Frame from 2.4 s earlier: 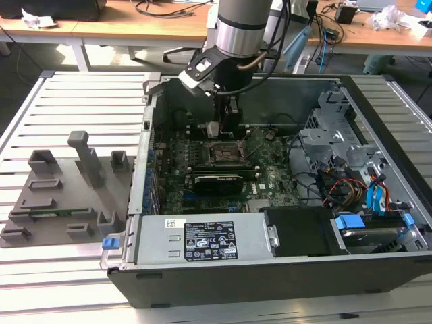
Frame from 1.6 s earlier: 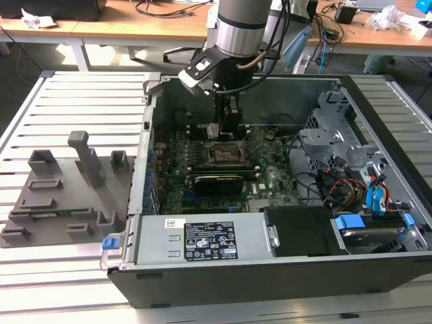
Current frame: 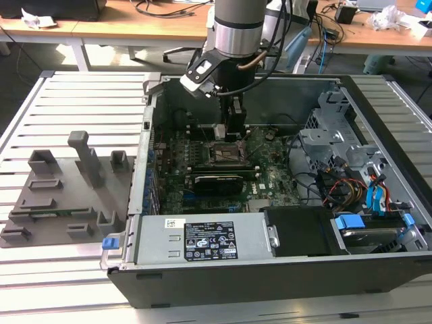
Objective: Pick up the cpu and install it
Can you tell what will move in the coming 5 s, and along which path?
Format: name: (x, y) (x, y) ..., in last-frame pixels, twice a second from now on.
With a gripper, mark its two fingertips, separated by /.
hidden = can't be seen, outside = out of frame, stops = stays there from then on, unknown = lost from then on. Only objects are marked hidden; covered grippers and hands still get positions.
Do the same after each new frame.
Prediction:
silver square CPU: (225, 132) (225, 132) (225, 133) (226, 134) (226, 135) (226, 137) (226, 138) (227, 139) (227, 140) (228, 142) (228, 145)
gripper: (229, 141)/(226, 127) (229, 142)/(226, 128) (229, 143)/(226, 129) (229, 144)/(225, 130) (229, 146)/(225, 132) (230, 147)/(226, 134) (230, 147)/(226, 134) (230, 149)/(227, 135) (230, 150)/(227, 137) (231, 152)/(228, 139) (230, 155)/(228, 142)

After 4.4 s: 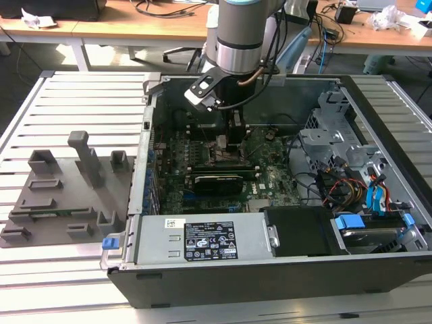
silver square CPU: (227, 141) (228, 144) (228, 147) (228, 149) stops
gripper: (231, 152)/(228, 138) (231, 154)/(228, 141) (230, 158)/(227, 144) stops

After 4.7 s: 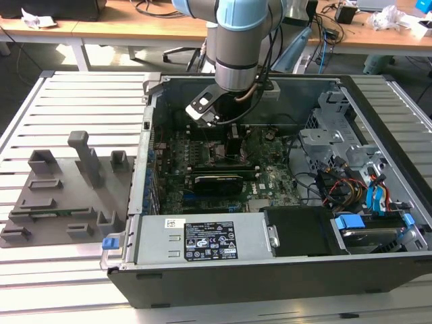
gripper: (229, 161)/(226, 146) (229, 160)/(226, 145) (229, 157)/(226, 143) (229, 155)/(227, 144) (226, 151)/(225, 146) (224, 149)/(224, 149) (224, 151)/(224, 151) (226, 153)/(226, 153) (230, 154)/(230, 153) (233, 152)/(233, 152) (234, 147)/(234, 146)

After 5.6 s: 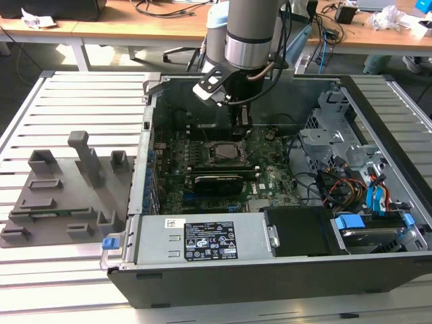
metal CPU socket load plate: (251, 144) (251, 144) (251, 144) (251, 144) (251, 144) (251, 144) (251, 144) (251, 144) (250, 144) (248, 142) (243, 141)
gripper: (235, 138)/(235, 138) (236, 128)/(236, 128) (237, 125)/(237, 124) (237, 124)/(237, 124) (238, 124)/(238, 124) (262, 125)/(262, 125) (273, 131)/(273, 131) (271, 135)/(271, 135) (266, 137)/(266, 137) (259, 138)/(259, 137) (251, 138)/(251, 138)

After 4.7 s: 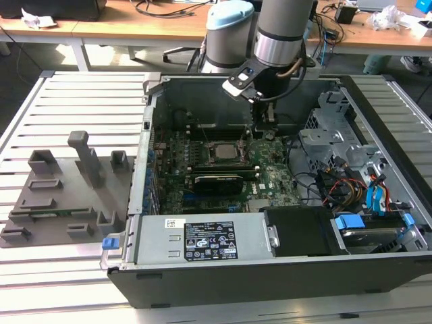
metal CPU socket load plate: (246, 142) (241, 140) (231, 145) (227, 150) stops
gripper: (255, 138)/(255, 138) (249, 138)/(249, 138) (246, 138)/(246, 138) (239, 141)/(238, 140) (223, 145)/(223, 145) (219, 149)/(219, 149) (218, 152)/(218, 152) (219, 152)/(219, 152) (226, 150)/(226, 150) (227, 143)/(227, 143) (228, 135)/(228, 134)

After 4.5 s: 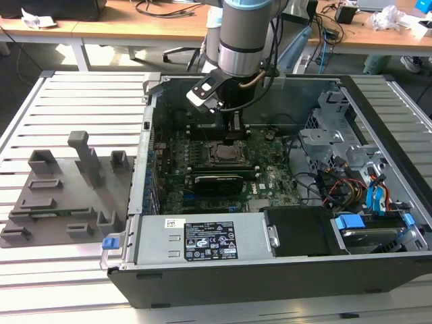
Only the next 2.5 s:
gripper: (227, 143)/(227, 143) (228, 135)/(228, 134) (230, 127)/(230, 126) stops

